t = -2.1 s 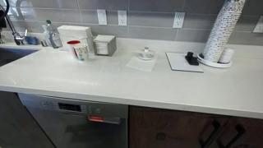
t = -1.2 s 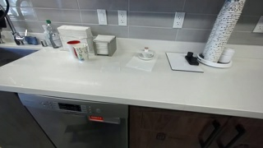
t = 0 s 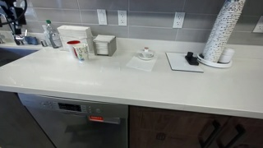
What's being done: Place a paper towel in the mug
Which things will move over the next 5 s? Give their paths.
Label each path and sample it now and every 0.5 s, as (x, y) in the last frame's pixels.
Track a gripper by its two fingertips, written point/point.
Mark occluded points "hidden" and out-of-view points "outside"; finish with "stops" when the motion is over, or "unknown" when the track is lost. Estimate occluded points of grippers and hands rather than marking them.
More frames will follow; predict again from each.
gripper: (19, 34)/(0, 28) (60, 37)/(43, 30) (89, 40)/(76, 37) (104, 50)/(93, 47) (105, 50)/(94, 48) (109, 52)/(98, 49) (115, 59)/(105, 56) (119, 65)/(111, 61) (119, 68)/(112, 64) (119, 69)/(114, 66) (120, 69)/(115, 66)

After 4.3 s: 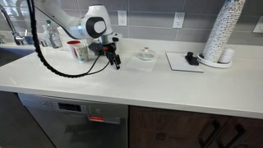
white paper towel: (111, 67) (112, 67) (113, 67) (113, 67) (114, 67) (114, 67) (114, 67) (113, 65) (108, 60) (98, 50) (89, 43)
gripper: (119, 69)/(113, 65) (120, 69)/(115, 66) (119, 68)/(116, 66) (119, 68)/(116, 66) (118, 67)/(117, 66) (118, 67)/(117, 66) (118, 66)/(118, 66) (117, 62)/(117, 62) (112, 55)/(112, 55) (101, 47)/(101, 47) (85, 31)/(85, 31)

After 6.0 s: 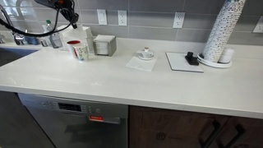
white paper towel: (73, 34) (72, 37) (73, 40) (74, 43) (74, 44) stops
gripper: (76, 28)/(76, 28) (72, 31)/(72, 31) (73, 36)/(73, 36) (75, 39)/(75, 39) (75, 42)/(75, 42) (75, 44)/(75, 44) (75, 45)/(75, 45) (77, 44)/(73, 43) (75, 43)/(75, 43) stops

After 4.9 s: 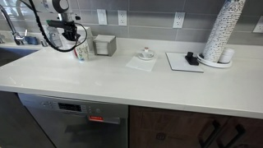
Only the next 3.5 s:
gripper: (75, 46)/(75, 46) (73, 41)/(73, 41) (73, 34)/(73, 34) (73, 32)/(73, 32) (71, 27)/(71, 26) (62, 16)/(53, 14) (58, 5)/(41, 4) (56, 4)/(39, 4)

